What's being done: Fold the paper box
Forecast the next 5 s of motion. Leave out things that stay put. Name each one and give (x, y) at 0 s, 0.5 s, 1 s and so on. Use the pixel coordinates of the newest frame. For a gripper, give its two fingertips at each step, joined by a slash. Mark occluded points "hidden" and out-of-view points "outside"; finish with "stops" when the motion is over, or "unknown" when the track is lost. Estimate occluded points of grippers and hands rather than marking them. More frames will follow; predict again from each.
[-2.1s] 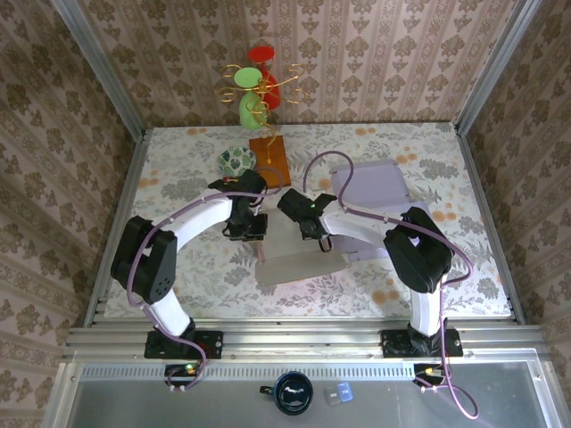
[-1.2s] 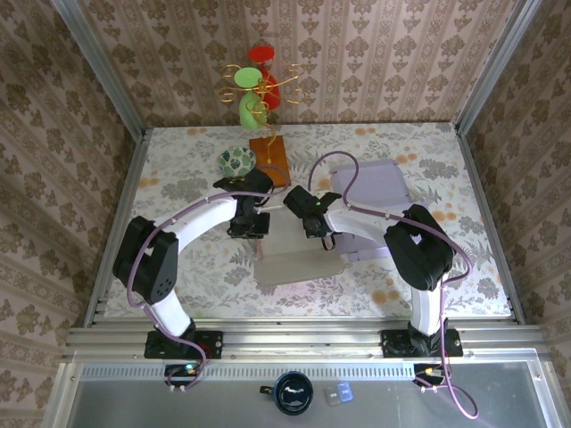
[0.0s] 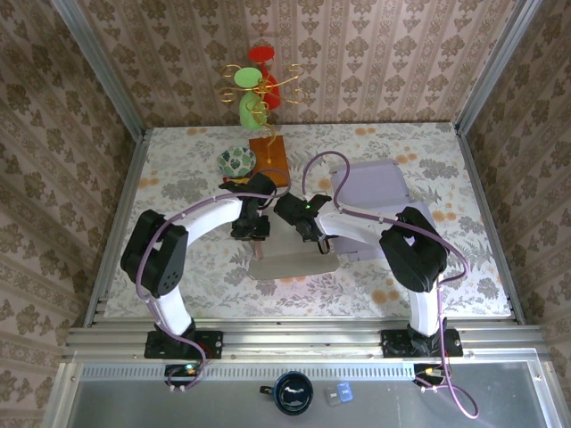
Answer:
pink paper box: (291, 243) (291, 243) (289, 244) (288, 245) (288, 247) (287, 243) (285, 236) (278, 237) stops
robot's left gripper: (254, 238)/(258, 238) (255, 238)/(257, 238) (254, 238)/(254, 238) (253, 237)/(254, 237) (246, 231)/(258, 231) (240, 224)/(256, 222) (183, 214)/(193, 209) (213, 264)/(217, 262) (231, 255)/(234, 253) (237, 254)/(240, 253) (243, 252)/(244, 250)
robot's right gripper: (325, 227)/(326, 227) (324, 227)/(326, 227) (323, 229)/(324, 229) (323, 229)/(324, 229) (323, 228)/(324, 227) (326, 229)/(327, 229) (320, 247)/(321, 247) (300, 265)/(302, 268) (296, 241)/(309, 258) (328, 234)/(332, 238) (317, 239)/(320, 242)

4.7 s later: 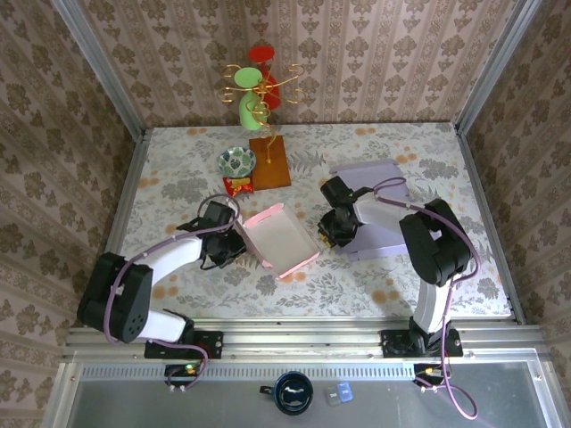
pink paper box: (275, 239) (276, 241) (277, 238) (277, 241) (275, 236) (272, 229) (273, 227) (274, 226) (274, 226) (273, 224) (270, 218)
robot's left gripper: (240, 253)/(242, 252) (245, 251)/(246, 249) (249, 248)/(250, 247) (250, 240)/(250, 239) (263, 219)/(264, 218) (261, 208)/(266, 205) (231, 193)/(240, 189) (213, 213)/(224, 210) (208, 240)/(217, 239) (204, 246)/(214, 244) (204, 244)/(214, 243)
robot's right gripper: (324, 239)/(327, 243) (311, 241)/(314, 245) (307, 249)/(309, 253) (303, 261)/(305, 265) (291, 266)/(294, 271) (291, 260)/(297, 272) (315, 220)/(326, 228) (308, 207)/(319, 197) (296, 192)/(304, 180) (289, 186)/(293, 180) (291, 183)/(291, 182)

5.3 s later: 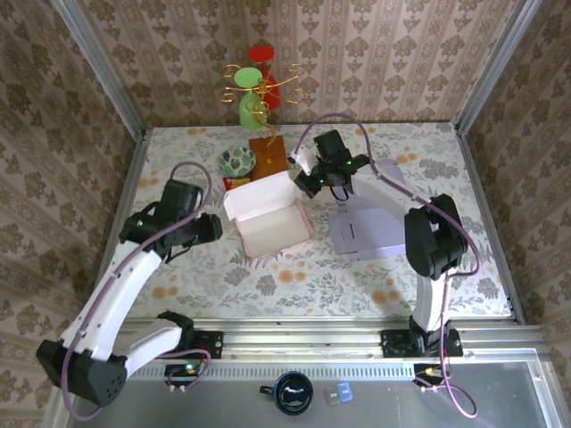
pink paper box: (268, 215) (273, 218) (275, 219) (275, 217) (274, 212) (274, 209) (274, 206) (274, 216) (276, 224) (276, 230) (277, 230)
robot's left gripper: (204, 231)/(217, 228) (214, 204)/(228, 204) (224, 201)/(235, 202) (231, 203)/(234, 203) (231, 201)/(232, 201) (238, 184)/(238, 184) (242, 187)/(243, 187) (241, 200)/(242, 200) (241, 209)/(242, 209) stops
robot's right gripper: (296, 181)/(297, 180) (305, 188)/(305, 187) (306, 189)/(306, 189) (305, 190)/(306, 189) (302, 191)/(303, 190) (305, 177)/(306, 177) (305, 182)/(306, 182) (305, 194)/(306, 194) (301, 203)/(309, 202) (281, 214)/(311, 212) (298, 203)/(325, 213)

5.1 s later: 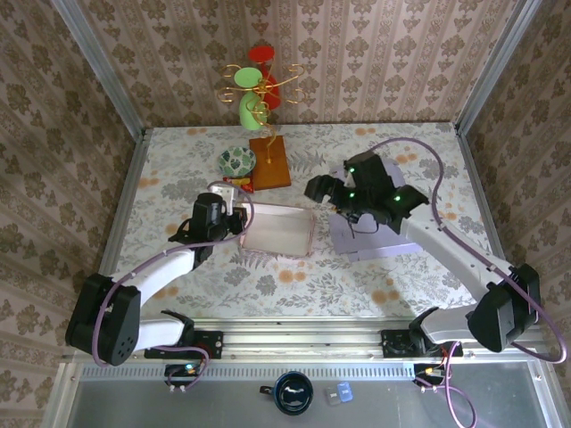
robot's left gripper: (244, 210)/(244, 210) (244, 209)/(244, 209) (246, 210)/(246, 210) (244, 216)/(246, 216) (239, 231)/(249, 230) (211, 208)/(224, 199) (243, 209)/(252, 206) (245, 224)/(252, 223) (243, 224)/(252, 223) stops
robot's right gripper: (308, 193)/(332, 207) (312, 204)/(322, 217) (303, 208)/(310, 217) (302, 216)/(309, 222) (304, 224)/(310, 230) (305, 227)/(312, 232) (306, 228)/(314, 233) (307, 229)/(314, 234) (307, 233)/(321, 241) (308, 235)/(316, 240) (308, 236)/(314, 240)

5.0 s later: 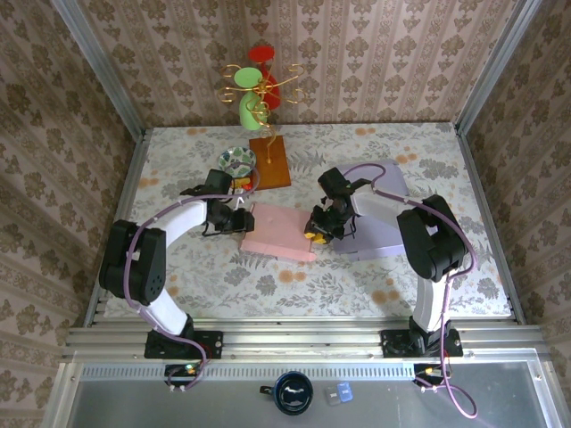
pink paper box: (279, 232) (279, 232) (279, 232) (279, 232) (280, 232) (279, 230) (276, 227) (271, 222) (266, 218) (263, 216) (262, 215)
robot's left gripper: (244, 229)/(252, 228) (243, 231)/(251, 230) (245, 231)/(251, 231) (246, 232)/(251, 232) (247, 232)/(251, 232) (247, 232)/(250, 232) (239, 230)/(240, 229) (236, 228)/(237, 228) (235, 229)/(236, 228) (232, 229)/(233, 229) (226, 229)/(233, 228)
robot's right gripper: (308, 236)/(314, 240) (308, 237)/(314, 240) (309, 238)/(313, 240) (310, 238)/(313, 239) (307, 234)/(322, 241) (304, 232)/(318, 240) (291, 221)/(303, 228) (288, 221)/(304, 229) (290, 223)/(307, 231) (276, 214)/(289, 221) (277, 209)/(284, 217)

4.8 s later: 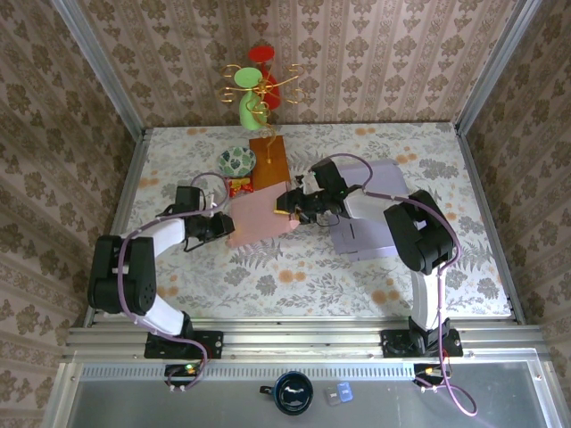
pink paper box: (261, 215) (267, 215) (275, 224) (281, 232) (283, 233) (283, 229) (280, 225) stops
robot's left gripper: (229, 230)/(233, 228) (233, 210)/(244, 215) (250, 229)/(259, 250) (250, 224)/(258, 247) (263, 230)/(266, 246) (268, 225)/(271, 236) stops
robot's right gripper: (274, 210)/(283, 216) (287, 207)/(292, 215) (298, 214)/(301, 224) (302, 224)/(305, 234) (299, 227)/(303, 238) (307, 211)/(311, 230) (315, 204)/(323, 220) (294, 215)/(304, 228) (288, 211)/(296, 222) (290, 214)/(295, 221) (289, 214)/(299, 224)

